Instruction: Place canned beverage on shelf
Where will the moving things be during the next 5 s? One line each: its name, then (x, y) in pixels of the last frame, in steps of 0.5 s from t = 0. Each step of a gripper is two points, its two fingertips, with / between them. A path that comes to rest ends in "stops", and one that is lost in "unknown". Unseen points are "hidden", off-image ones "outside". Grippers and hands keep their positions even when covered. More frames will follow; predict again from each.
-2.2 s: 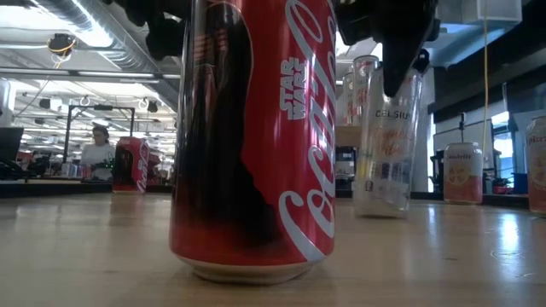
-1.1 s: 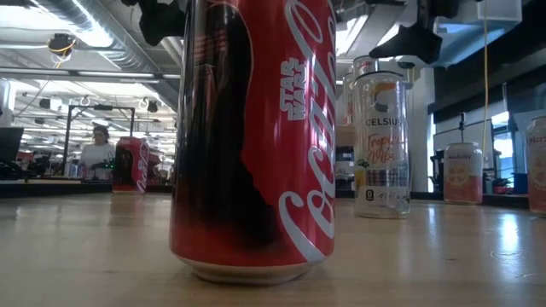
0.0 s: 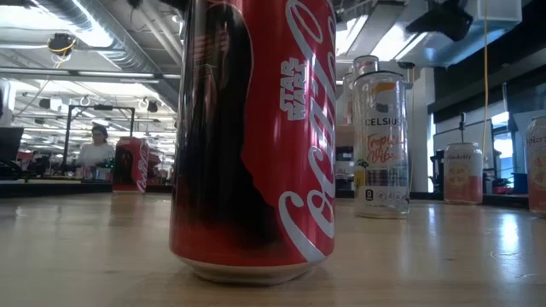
white Celsius can: (381, 145) (382, 145) (383, 145) (382, 106) (370, 53) (325, 51) (322, 87) (325, 93) (327, 99) stops
robot's left gripper: (299, 56)/(312, 23) (364, 85)/(387, 58) (371, 114)/(396, 91) (373, 109)/(394, 88) (366, 16)/outside (319, 42)/(330, 28) (326, 82)/(336, 71) (325, 86)/(336, 77) (328, 85)/(341, 75) (325, 88)/(338, 78) (324, 88)/(340, 77)
robot's right gripper: outside/(408, 29) outside/(428, 27) outside/(431, 33) outside/(433, 32) outside outside/(443, 0) outside/(439, 12) stops

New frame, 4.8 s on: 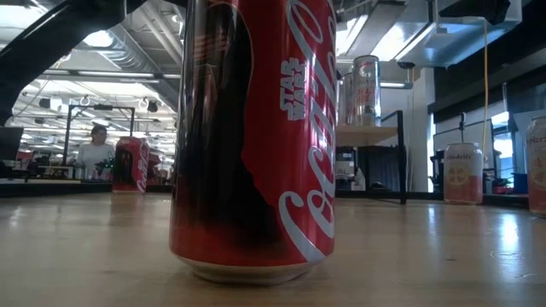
robot's left gripper: (325, 88)/(339, 78) (319, 70)/(334, 57) (321, 25)/(335, 7) outside outside outside outside outside (229, 39)/outside (172, 23)/outside (54, 43)/(49, 20)
robot's right gripper: outside/(439, 15) outside/(438, 15) outside/(438, 15) outside/(440, 8) outside/(450, 13) outside/(421, 16) outside/(394, 15) outside/(390, 9) outside/(470, 22) outside/(498, 67) outside/(489, 64)

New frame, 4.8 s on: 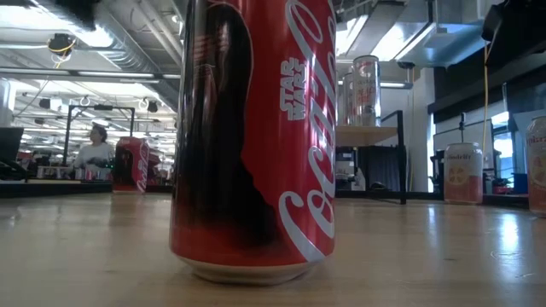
white Celsius can: hidden hidden hidden hidden hidden (9, 101) (121, 84) (181, 125) (185, 125) hidden hidden
robot's left gripper: (92, 31)/outside (38, 52)/(31, 30) (7, 72)/outside outside outside (18, 56)/(1, 36) (140, 43)/(120, 19) (200, 77)/(181, 57) (214, 78)/(191, 54) (228, 73)/(206, 51) (232, 73)/(209, 48)
robot's right gripper: outside/(494, 66) outside/(482, 63) outside/(477, 61) outside/(469, 59) outside/(462, 56) outside/(462, 56) outside/(461, 55) stops

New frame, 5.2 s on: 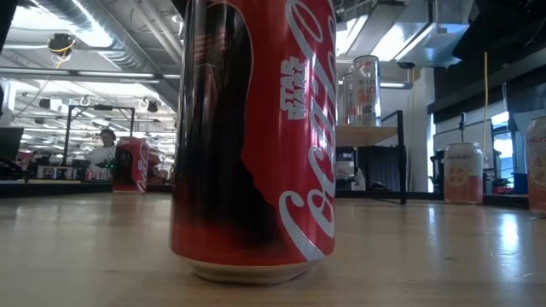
robot's left gripper: (233, 75)/(208, 47) (230, 5)/outside (218, 21)/outside (221, 50)/(228, 11) (226, 92)/(236, 61) (231, 89)/(243, 64) (291, 1)/outside (291, 4)/outside (312, 47)/(321, 32) (324, 66)/(334, 52) (322, 72)/(334, 58)
robot's right gripper: outside/(458, 56) outside/(458, 56) outside/(456, 56) outside/(453, 55) outside/(453, 56) outside/(443, 40) outside outside outside outside outside

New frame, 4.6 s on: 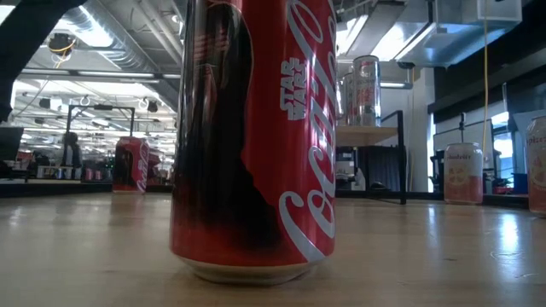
robot's left gripper: (324, 64)/(334, 52) (323, 71)/(334, 57) (324, 71)/(336, 57) (327, 73)/(342, 56) (324, 53)/(339, 34) outside (285, 6)/outside outside outside outside outside

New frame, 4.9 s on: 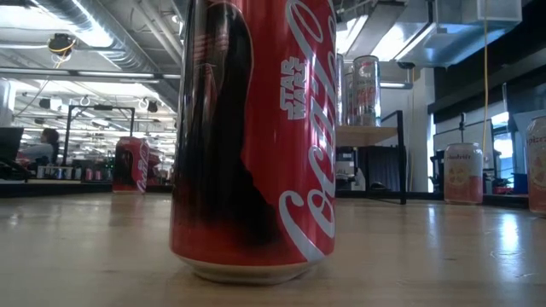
red Star Wars Coca-Cola can: (255, 130) (261, 130) (266, 130) (272, 130) (283, 73) (271, 49) (279, 74) (286, 95) (291, 103) (295, 103) (298, 103)
robot's left gripper: outside outside (237, 50)/outside (246, 78)/(305, 22) (277, 5)/outside (273, 38)/(281, 25) (272, 71)/(277, 61) (281, 91)/(287, 80) (286, 98)/(292, 86) (294, 96)/(301, 86) (296, 95)/(303, 84)
robot's right gripper: outside outside outside outside outside outside outside/(455, 16) outside/(456, 23) stops

